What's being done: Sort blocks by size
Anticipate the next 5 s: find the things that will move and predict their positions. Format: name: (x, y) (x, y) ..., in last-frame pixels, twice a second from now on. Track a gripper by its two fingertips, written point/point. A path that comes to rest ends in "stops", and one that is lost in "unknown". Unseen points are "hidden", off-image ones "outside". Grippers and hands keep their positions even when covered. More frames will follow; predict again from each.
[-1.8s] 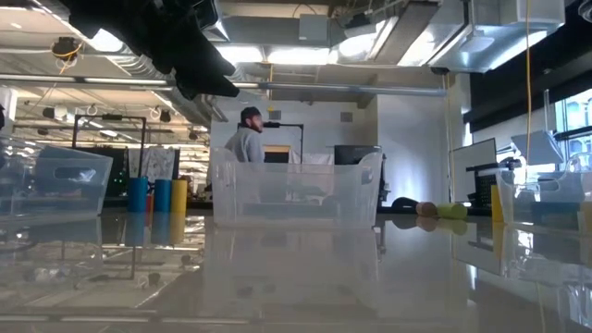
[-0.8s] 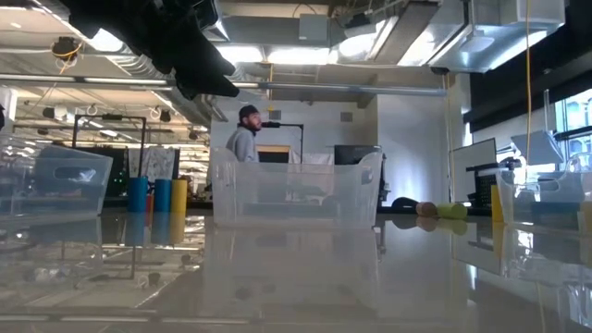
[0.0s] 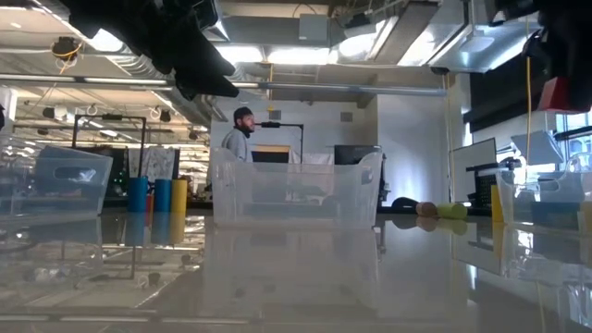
yellow cube: hidden hidden hidden hidden hidden hidden hidden hidden hidden (188, 142) (218, 105)
red cube: (561, 95) (579, 118) hidden hidden hidden hidden hidden hidden hidden hidden hidden
robot's left gripper: (238, 93)/(233, 75) (239, 93)/(234, 75) (240, 91)/(235, 73) (211, 83)/(207, 67) (174, 110)/(184, 109) (154, 146)/(167, 150) (149, 176)/(166, 177) (146, 200)/(164, 203) (151, 200)/(162, 202) (167, 170)/(177, 170) (220, 102)/(227, 95)
robot's right gripper: (578, 107)/(564, 112) (590, 125)/(582, 122) outside outside (477, 115)/(475, 101) (413, 110)/(414, 88) (409, 127)/(407, 104) (411, 131)/(406, 108) stops

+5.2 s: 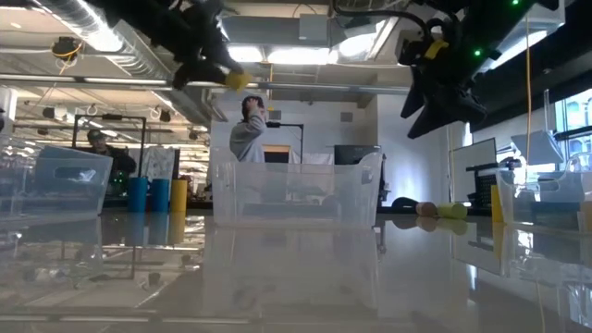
yellow cube: (238, 80) (290, 46) (362, 44) (451, 71) (533, 93) (569, 169) hidden hidden hidden hidden hidden
robot's left gripper: (237, 84)/(243, 74) (289, 49)/(293, 33) (357, 50)/(362, 30) (446, 72)/(457, 53) (530, 90)/(549, 75) (549, 126)/(575, 113) (499, 123)/(525, 111) (374, 119)/(383, 115) (269, 111)/(272, 107) (182, 123)/(180, 125) (152, 151)/(138, 157)
robot's right gripper: (409, 137)/(403, 117) (419, 103)/(406, 94) outside outside outside outside outside outside (439, 38)/(433, 24) (419, 112)/(414, 95) (418, 117)/(412, 100)

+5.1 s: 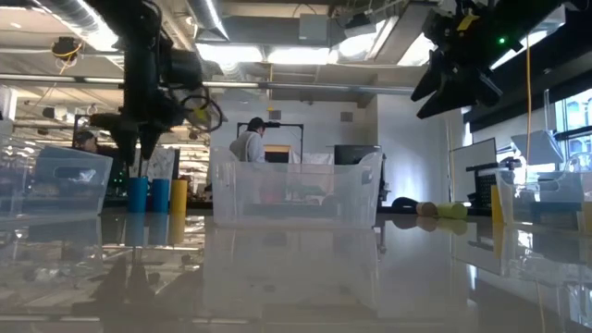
red cube: (148, 203) (148, 203) hidden hidden (149, 155) (190, 121) (257, 85) (355, 81) (466, 81) (549, 103) (569, 160)
robot's left gripper: (148, 159)/(132, 164) (149, 185)/(130, 190) (148, 201)/(128, 206) (144, 201)/(133, 204) (147, 166)/(138, 169) (184, 119)/(179, 123) (261, 78)/(262, 77) (352, 86)/(359, 83) (468, 83)/(483, 78) (550, 97)/(573, 91) (563, 135)/(590, 130)
robot's right gripper: (418, 117)/(412, 100) (418, 117)/(412, 100) (419, 119)/(412, 102) (419, 119)/(412, 102) (419, 119)/(412, 102) (419, 119)/(412, 102) (413, 85)/(400, 81) (409, 16)/(394, 19) outside stops

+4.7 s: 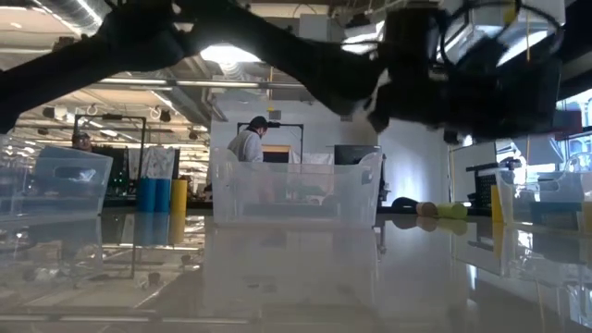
red cube: (563, 125) (574, 183) (577, 190) stops
tan wooden cylinder: (426, 209) (426, 209) (426, 209) (426, 209) (426, 209) (426, 209) (426, 209) (424, 209) (421, 209) (414, 208) (358, 162)
robot's left gripper: (559, 122)/(582, 116) (557, 142)/outside (532, 99)/(559, 95) (407, 135)/(413, 132) (347, 97)/(350, 89) (282, 89)/(282, 82) (275, 100)/(275, 93) (276, 97)/(275, 90) (276, 97)/(275, 89) (276, 97)/(275, 89) (268, 88)/(267, 79)
robot's right gripper: outside outside outside (441, 18)/(433, 13) (443, 49)/(440, 39) (431, 118)/(429, 111) (425, 164)/(432, 159) (417, 199)/(429, 192) (415, 220)/(425, 212) (415, 218)/(418, 214) (354, 165)/(355, 165)

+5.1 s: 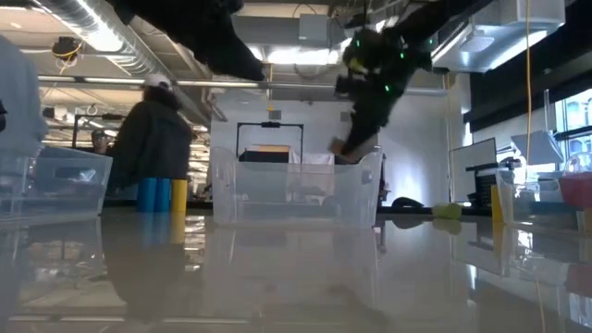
tan wooden cylinder: (344, 150) (331, 149) (323, 163) (320, 200) (319, 207) stops
green cylinder: (447, 211) (447, 211) (447, 211) (447, 211) (447, 211) (447, 211) (447, 211) (444, 211) (433, 210) (384, 186) (337, 146)
robot's left gripper: (264, 78)/(263, 69) (253, 70)/(252, 61) stops
robot's right gripper: (342, 154)/(342, 154) (316, 127)/(310, 128) (327, 174)/(320, 173) (329, 176)/(318, 174) (344, 131)/(337, 128) (410, 164)/(409, 158) (439, 201)/(446, 194) (439, 217)/(449, 211) (443, 217)/(447, 213) (383, 195)/(385, 195) (331, 138)/(328, 141)

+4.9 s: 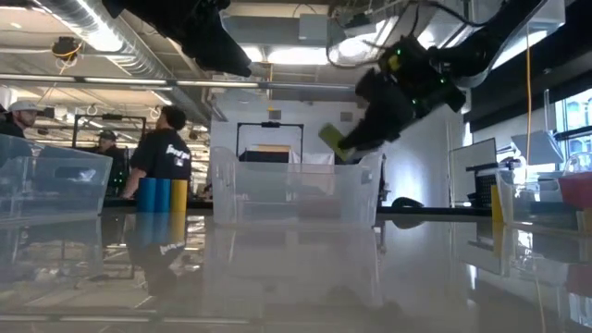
green cylinder: (337, 142) (337, 164) (337, 186) (337, 208) stops
yellow cylinder: (179, 196) (179, 196) (179, 196) (179, 196) (179, 196) (181, 192) (194, 174) (206, 156) (223, 140) (247, 128) (271, 115)
robot's left gripper: (251, 73)/(250, 64) (253, 70)/(253, 60) (255, 68)/(255, 57) (244, 84)/(250, 76) (200, 130)/(212, 128) (178, 174)/(191, 177) (177, 194)/(186, 196) (187, 183)/(193, 185) (238, 114)/(243, 109) (272, 67)/(275, 58) (279, 75)/(282, 65)
robot's right gripper: (337, 148)/(335, 152) (330, 124)/(322, 127) (337, 150)/(330, 149) (337, 155)/(328, 151) stops

